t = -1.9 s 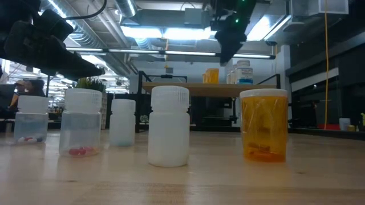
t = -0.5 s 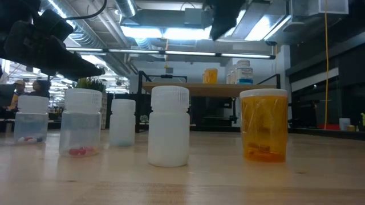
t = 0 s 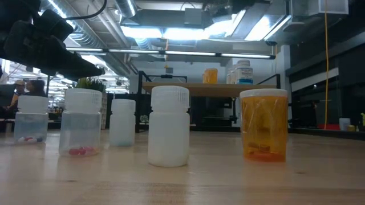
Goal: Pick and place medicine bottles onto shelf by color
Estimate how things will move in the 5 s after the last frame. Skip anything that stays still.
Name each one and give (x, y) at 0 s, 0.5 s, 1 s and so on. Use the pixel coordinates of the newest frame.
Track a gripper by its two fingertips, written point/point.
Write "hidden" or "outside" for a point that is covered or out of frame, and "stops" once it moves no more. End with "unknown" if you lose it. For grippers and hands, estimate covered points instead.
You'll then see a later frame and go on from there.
orange pill bottle with white cap: (263, 125) (263, 125) (263, 125) (263, 125) (263, 125) (249, 125) (245, 124) (244, 124) (229, 109) (218, 92) (219, 68)
robot's left gripper: (101, 73)/(94, 68) (101, 73)/(94, 68) (101, 73)/(94, 68) (101, 73)/(94, 68) (101, 73)/(94, 68) (101, 73)/(94, 68) (101, 72)/(94, 68) (101, 72)/(94, 68) (99, 77)/(92, 74) (98, 81)/(91, 77) (98, 81)/(91, 77)
robot's right gripper: outside/(236, 13) outside/(267, 31) (274, 51)/(255, 71) (275, 82)/(248, 93) (271, 87)/(245, 97) (256, 105)/(232, 110) (246, 99)/(227, 104) (244, 100)/(227, 105) (227, 112)/(222, 116) (206, 66)/(211, 76) (195, 23)/(201, 33)

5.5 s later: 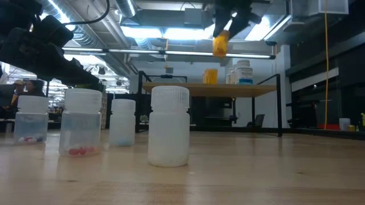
orange pill bottle with white cap: (221, 43) (217, 62) (214, 68) (215, 68) (214, 69) (213, 70) stops
robot's right gripper: (215, 38)/(225, 42) (211, 60)/(222, 62) (209, 66)/(220, 69) (209, 67)/(220, 69) (207, 65)/(219, 68) (207, 65)/(219, 68) (207, 67)/(219, 69) (208, 67)/(220, 69) (208, 67)/(220, 69) (205, 66)/(222, 69) (198, 34)/(214, 43)

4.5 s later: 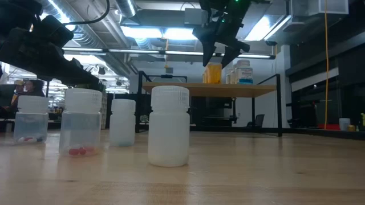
robot's left gripper: (98, 81)/(91, 77) (97, 84)/(89, 81) (101, 74)/(94, 69) (117, 47)/(117, 41) (153, 70)/(154, 65) (167, 93)/(168, 91) (174, 92)/(173, 92) (177, 97)/(178, 96) (176, 97)/(179, 97) (170, 102)/(170, 104) (170, 111)/(171, 113)
robot's right gripper: (205, 66)/(222, 69) (198, 34)/(214, 43) (202, 31)/(212, 42) (263, 75)/(261, 78) (323, 80)/(308, 82) (329, 48)/(310, 71) (335, 61)/(313, 80) (338, 64)/(314, 82) stops

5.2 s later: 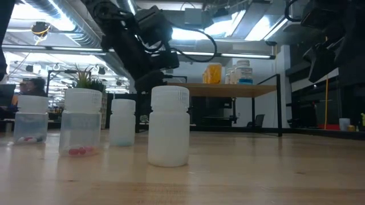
small clear bottle: hidden hidden (184, 71) (179, 72) (170, 74) (164, 76) stops
robot's left gripper: (172, 113)/(173, 116) (172, 116)/(173, 118) (181, 98)/(182, 98) (179, 38)/(182, 37) (166, 62)/(170, 61) (163, 76)/(166, 75) (163, 77)/(168, 76) (167, 68)/(172, 67) (152, 52)/(156, 48) (127, 18)/(124, 7) outside

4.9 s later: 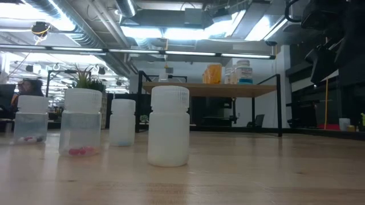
clear bottle with red pills: (81, 123) (81, 123) (81, 123) (81, 123) (81, 123) (82, 119) (100, 55) (129, 40) (163, 50) (161, 66) (162, 72)
robot's left gripper: outside (91, 36)/(94, 13) (92, 77)/(96, 62) (93, 94)/(98, 85) (82, 114)/(84, 112) (84, 114)/(86, 112) (88, 79)/(88, 70) (166, 2)/outside (169, 44)/(171, 43) (160, 65)/(163, 63) (160, 69)/(163, 69)
robot's right gripper: (340, 64)/(316, 83) (352, 61)/(324, 83) (352, 62)/(324, 83) (354, 63)/(325, 84) (354, 64)/(325, 85) (355, 65)/(326, 85) (355, 65)/(326, 85) (356, 66)/(326, 85) (359, 68)/(326, 86) stops

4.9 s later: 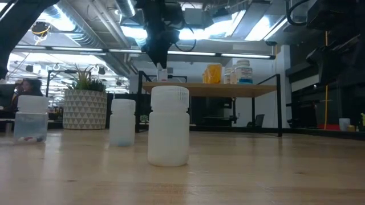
robot's left gripper: (161, 69)/(164, 68) (160, 69)/(163, 68) (160, 71)/(163, 70) (162, 70)/(165, 69) (161, 71)/(166, 69) (161, 69)/(165, 67) (160, 43)/(165, 38) outside outside (52, 41)/(42, 35) (80, 34)/(78, 24)
robot's right gripper: (359, 68)/(326, 86) (359, 68)/(325, 86) (359, 68)/(325, 86) (360, 69)/(326, 86) (363, 72)/(329, 88) (363, 72)/(329, 88) (362, 72)/(329, 88) (360, 70)/(330, 88) (358, 69)/(329, 88) (352, 63)/(324, 84) (350, 61)/(322, 83)

